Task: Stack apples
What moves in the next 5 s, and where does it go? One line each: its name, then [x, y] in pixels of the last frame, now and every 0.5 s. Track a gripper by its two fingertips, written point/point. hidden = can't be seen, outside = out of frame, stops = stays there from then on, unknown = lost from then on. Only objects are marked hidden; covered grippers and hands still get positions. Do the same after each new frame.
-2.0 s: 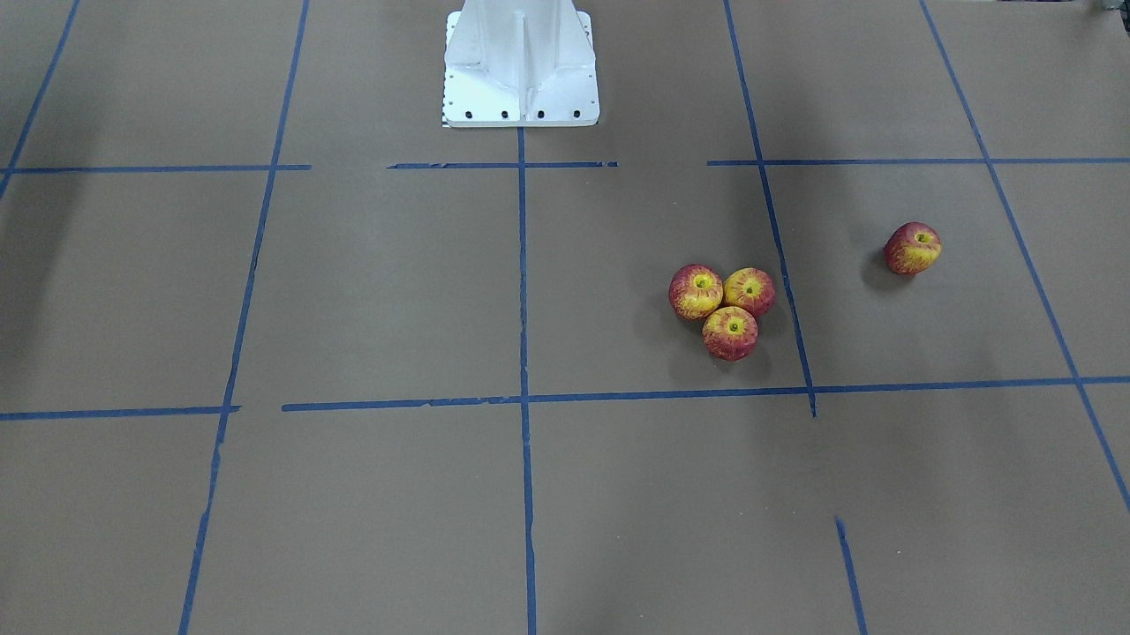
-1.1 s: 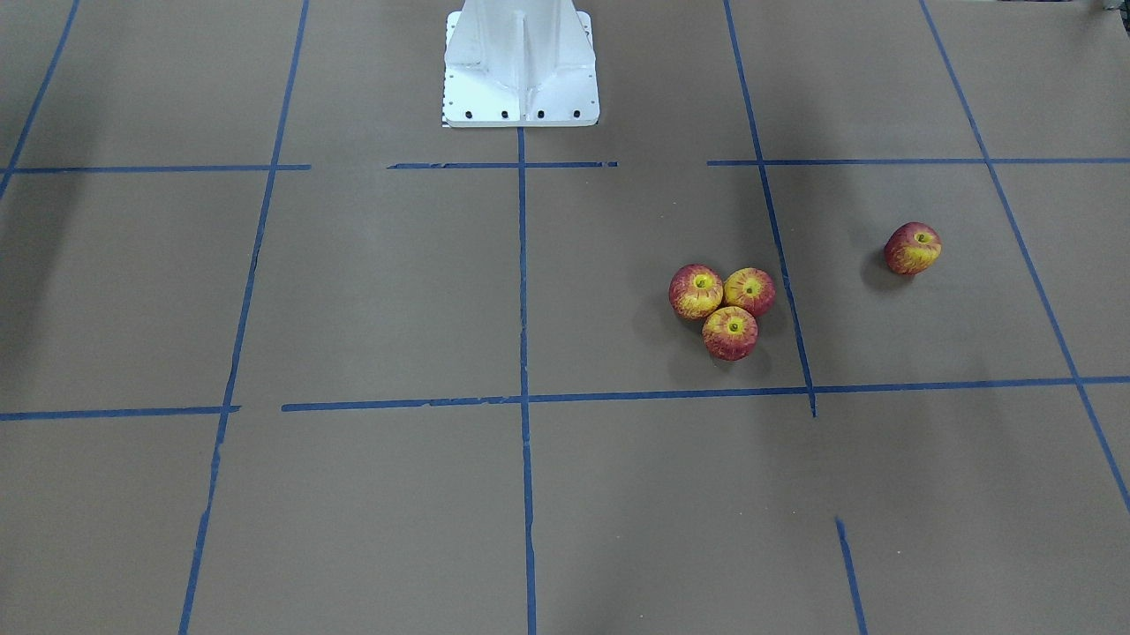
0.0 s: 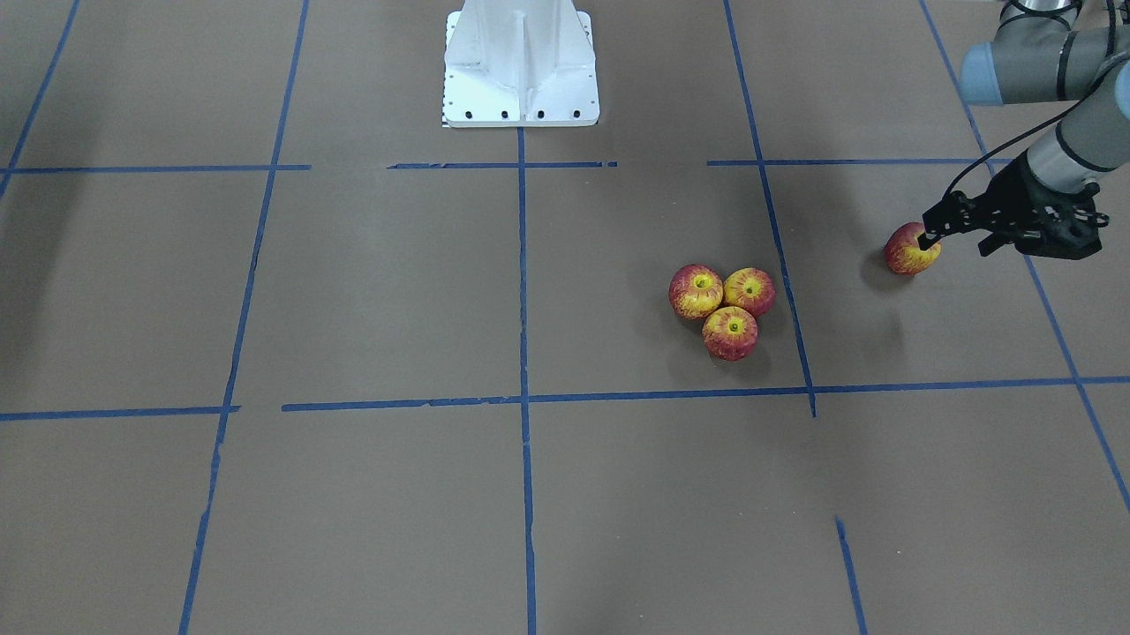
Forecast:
red-yellow apple: [911, 249] [911, 249] [911, 249] [896, 247] [864, 243] [809, 257] [748, 276] [736, 280] stops
robot's left gripper: [982, 254]/[924, 247] [958, 255]/[901, 251] [932, 252]/[878, 249] [922, 251]/[870, 249] [884, 245]/[842, 240] [789, 268]/[743, 267] [747, 279]/[701, 279] [749, 281]/[703, 282] [754, 282]/[700, 283] [806, 267]/[738, 269] [984, 236]/[901, 230]

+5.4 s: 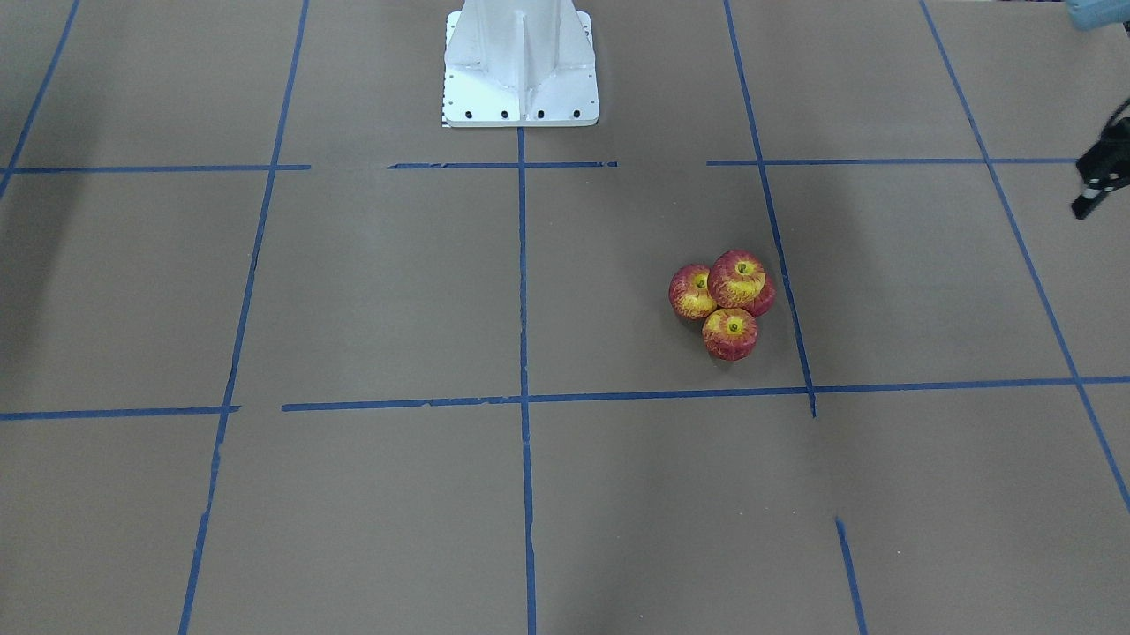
robot's left gripper: outside/[1075, 215] outside outside outside outside outside outside stops

